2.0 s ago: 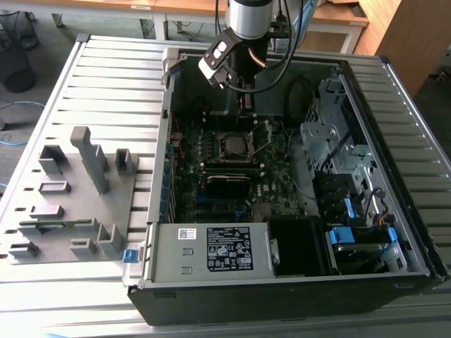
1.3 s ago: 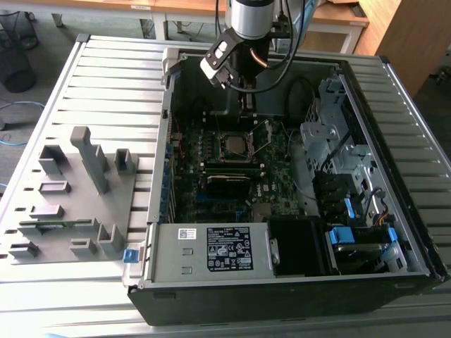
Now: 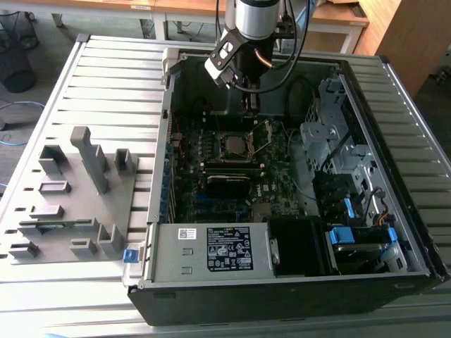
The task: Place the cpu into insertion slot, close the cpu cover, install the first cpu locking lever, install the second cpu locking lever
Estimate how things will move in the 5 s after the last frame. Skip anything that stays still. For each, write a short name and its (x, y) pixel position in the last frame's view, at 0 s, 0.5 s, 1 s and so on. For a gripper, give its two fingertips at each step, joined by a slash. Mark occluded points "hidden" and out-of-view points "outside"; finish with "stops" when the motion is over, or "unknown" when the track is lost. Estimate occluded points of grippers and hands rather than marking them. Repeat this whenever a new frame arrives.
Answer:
gripper: (237, 133)/(237, 133) (237, 133)/(237, 133) (238, 133)/(238, 133) (239, 133)/(239, 133) (239, 133)/(239, 133) (239, 133)/(239, 133) (240, 133)/(240, 133) (243, 133)/(243, 133) (247, 133)/(247, 133) (251, 133)/(251, 133) (254, 133)/(254, 133)

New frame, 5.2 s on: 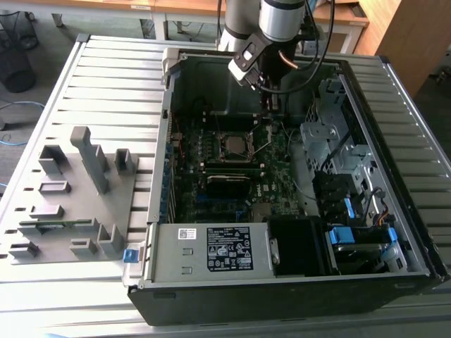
gripper: (256, 133)/(256, 133) (260, 133)/(260, 133) (265, 134)/(265, 134) (269, 134)/(269, 134) stops

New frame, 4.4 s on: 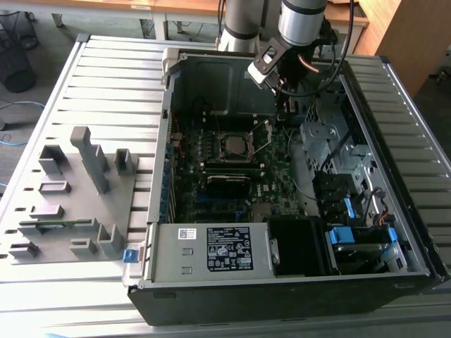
gripper: (272, 134)/(272, 134) (271, 135)/(271, 135) (272, 135)/(272, 135) (272, 135)/(272, 135) (272, 137)/(272, 137) (271, 140)/(271, 140) (271, 140)/(271, 140) (268, 140)/(268, 140) (267, 140)/(267, 140) (263, 140)/(263, 140) (256, 139)/(256, 139)

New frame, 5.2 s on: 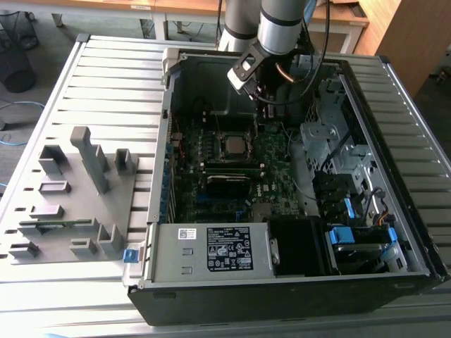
metal CPU socket cover: (253, 134) (247, 137) (238, 145) stops
gripper: (253, 138)/(253, 138) (245, 137)/(245, 137) (243, 137)/(243, 137) (243, 137)/(243, 137) (243, 137)/(243, 137) (238, 138)/(238, 138) (232, 139)/(232, 139) (228, 141)/(228, 141) stops

